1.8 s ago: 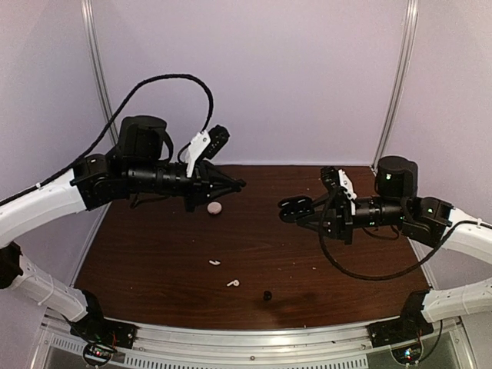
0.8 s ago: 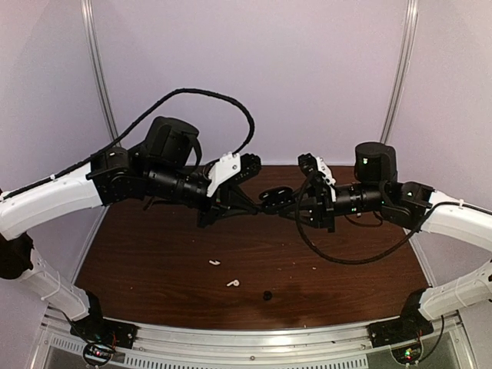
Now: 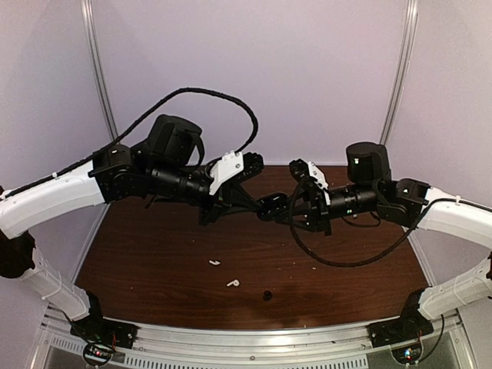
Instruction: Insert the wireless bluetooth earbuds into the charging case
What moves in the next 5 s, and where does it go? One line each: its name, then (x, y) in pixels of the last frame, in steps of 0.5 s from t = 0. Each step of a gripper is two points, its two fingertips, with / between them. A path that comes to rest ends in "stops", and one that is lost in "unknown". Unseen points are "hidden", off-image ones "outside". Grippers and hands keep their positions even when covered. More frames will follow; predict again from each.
black charging case: (272, 207) (271, 207) (271, 210) (271, 210) (271, 211) (271, 210) (271, 207) (271, 207) (271, 208) (273, 209) (282, 207)
black earbud: (260, 207) (260, 208) (264, 214) (264, 215) (264, 216) (263, 215) (263, 212) (263, 212) (264, 213) (266, 213) (268, 214)
left gripper: (260, 206)/(258, 211) (260, 207)/(258, 211) (264, 211)/(262, 215) (265, 212)/(263, 216) (266, 213)/(263, 218) (257, 205)/(256, 213) (258, 205)/(257, 211) (263, 209)/(261, 214) (265, 210)/(262, 214) (266, 210)/(263, 216) (255, 220)/(257, 229)
right gripper: (277, 208)/(274, 221) (275, 208)/(273, 220) (275, 211)/(273, 223) (275, 211)/(273, 223) (275, 212)/(273, 224) (275, 211)/(273, 223) (275, 208)/(273, 221) (275, 208)/(273, 221) (276, 209)/(274, 221) (278, 210)/(276, 222) (287, 208)/(285, 220)

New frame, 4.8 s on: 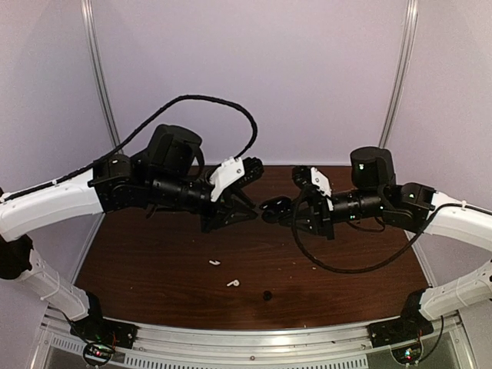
black charging case: (276, 210) (296, 201) (313, 193) (323, 189) (327, 187) (326, 188) (326, 188) (326, 186) stops
black earbud: (268, 295) (268, 295) (268, 295) (268, 295) (268, 295) hidden hidden hidden hidden (224, 248) (224, 248)
left gripper: (256, 207)/(258, 215) (252, 247)/(255, 257) (257, 277)/(259, 291) (270, 287)/(270, 303) (271, 291)/(271, 299) (270, 290)/(270, 296) (265, 269)/(263, 274) (248, 247)/(244, 251) (231, 245)/(227, 248) (229, 246)/(223, 249) (226, 229)/(221, 232)
right gripper: (281, 211)/(279, 223) (299, 202)/(297, 213) (315, 195)/(312, 204) (324, 191)/(321, 200) (328, 189)/(325, 198) (327, 190)/(324, 199) (326, 190)/(323, 199) (327, 188)/(324, 197) stops

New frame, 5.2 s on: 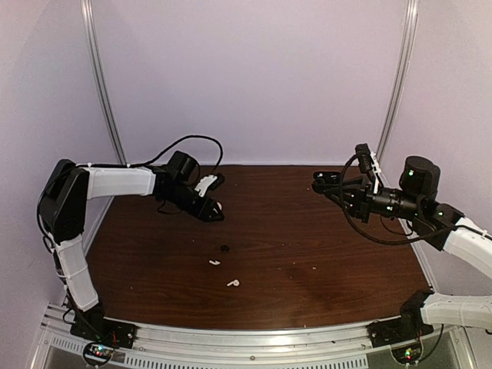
black charging case: (326, 182) (326, 181) (325, 181) (325, 181) (325, 181) (326, 181) (327, 181) (325, 182) (318, 184) (297, 199) (277, 213)
black earbud: (224, 248) (224, 248) (224, 248) (224, 248) (224, 249) (224, 252) (224, 254) (224, 247) (232, 210) (253, 195) (264, 204)
left gripper: (224, 216)/(221, 220) (225, 233)/(222, 237) (224, 238)/(220, 242) (227, 243)/(222, 248) (228, 247)/(222, 251) (227, 250)/(222, 252) (226, 251)/(221, 253) (226, 244)/(222, 245) (234, 204)/(231, 207) (254, 188)/(251, 192) (265, 197)/(262, 201)
right gripper: (327, 184)/(324, 193) (327, 184)/(324, 192) (326, 184)/(323, 192) (325, 184)/(322, 192) (326, 184)/(323, 192) (327, 184)/(324, 192) (327, 184)/(324, 192) (326, 184)/(323, 192) (319, 185)/(316, 194) (298, 200)/(296, 210) (279, 214)/(277, 223)

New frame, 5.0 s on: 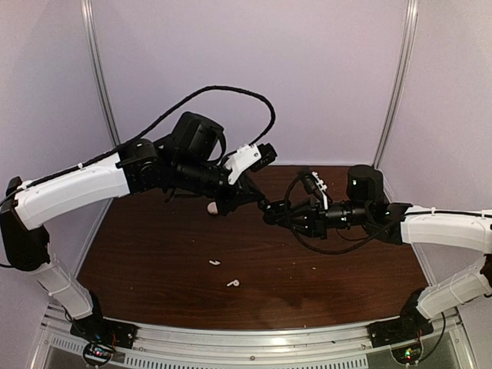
black charging case: (277, 213) (270, 213) (267, 215) (265, 216) (265, 217) stops
left gripper: (265, 197)/(262, 201) (269, 198)/(266, 202) (271, 202)/(267, 206) (271, 205)/(268, 210) (273, 207)/(270, 212) (273, 209)/(270, 214) (274, 210)/(271, 215) stops
right gripper: (279, 214)/(277, 223) (273, 214)/(271, 224) (271, 216)/(269, 226) (269, 217)/(268, 228) (269, 218)/(268, 228) (268, 219)/(267, 230) stops

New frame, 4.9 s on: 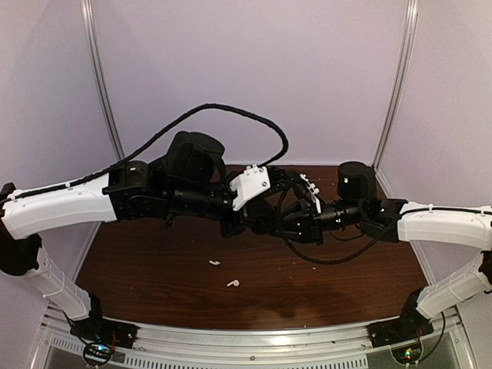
black charging case: (265, 221) (265, 221) (264, 221) (269, 217) (272, 216) (272, 213) (268, 205) (264, 201) (263, 205) (267, 204) (277, 203)
left gripper: (274, 213)/(271, 218) (275, 214)/(272, 218) (276, 216)/(273, 221) (273, 211)/(271, 217) (260, 201)/(262, 210) (247, 195)/(252, 210) (250, 201)/(254, 224) (251, 203)/(256, 232) (252, 199)/(255, 229) (241, 193)/(243, 216) (219, 183)/(222, 193)
right gripper: (270, 221)/(268, 233) (270, 221)/(268, 233) (269, 222)/(268, 234) (273, 218)/(271, 230) (276, 217)/(274, 229) (277, 214)/(274, 226) (272, 207)/(269, 219) (269, 202)/(266, 214) (267, 203)/(265, 215) (271, 202)/(269, 213) (279, 199)/(278, 209)

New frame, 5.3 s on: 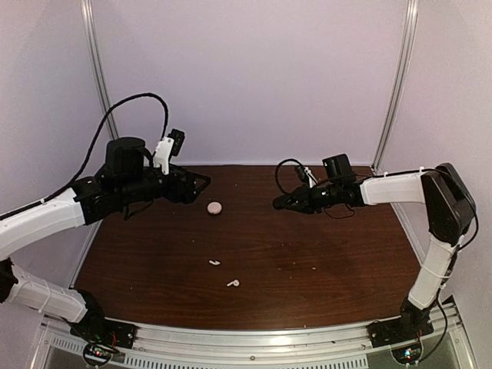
black charging case: (282, 202) (286, 204) (289, 207) stops
round pink charging case: (214, 208) (214, 208) (214, 208) (214, 208) (214, 208) (214, 208) (216, 208) (222, 195) (230, 179) (294, 208) (344, 232)
left gripper: (208, 178)/(211, 181) (205, 179)/(208, 183) (201, 178)/(205, 183) (202, 182)/(206, 189) (212, 191)/(213, 201) (222, 200)/(221, 213) (223, 202)/(221, 214) (226, 191)/(228, 201) (231, 178)/(236, 184) (238, 175)/(246, 184) (241, 175)/(250, 184)
right gripper: (284, 198)/(283, 207) (290, 198)/(288, 206) (297, 201)/(293, 207) (305, 195)/(302, 202) (311, 188)/(309, 193) (317, 180)/(316, 184) (318, 181)/(317, 184) (302, 179)/(301, 182) (282, 177)/(281, 181) (264, 174)/(264, 178) (258, 173)/(257, 176)

